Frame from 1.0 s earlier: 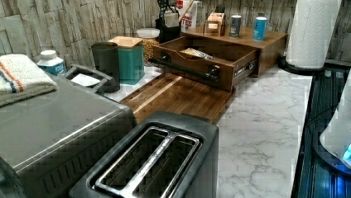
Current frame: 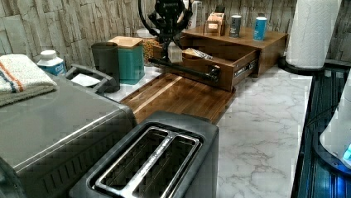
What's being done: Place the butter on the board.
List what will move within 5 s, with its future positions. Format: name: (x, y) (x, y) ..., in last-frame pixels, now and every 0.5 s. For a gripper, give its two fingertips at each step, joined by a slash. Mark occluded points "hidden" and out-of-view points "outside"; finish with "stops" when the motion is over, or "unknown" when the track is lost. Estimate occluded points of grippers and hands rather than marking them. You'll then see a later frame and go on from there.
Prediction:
pale butter block: (175, 53) (183, 84) (187, 105) (175, 103) (172, 104) (178, 108) stops
black robot gripper: (167, 50)/(180, 46) (175, 84)/(188, 79) (179, 104)/(191, 99) (167, 101)/(180, 98) (165, 102)/(179, 100) (171, 110)/(187, 110) (168, 113)/(192, 113) (165, 111)/(198, 112) (163, 108)/(196, 107) stops

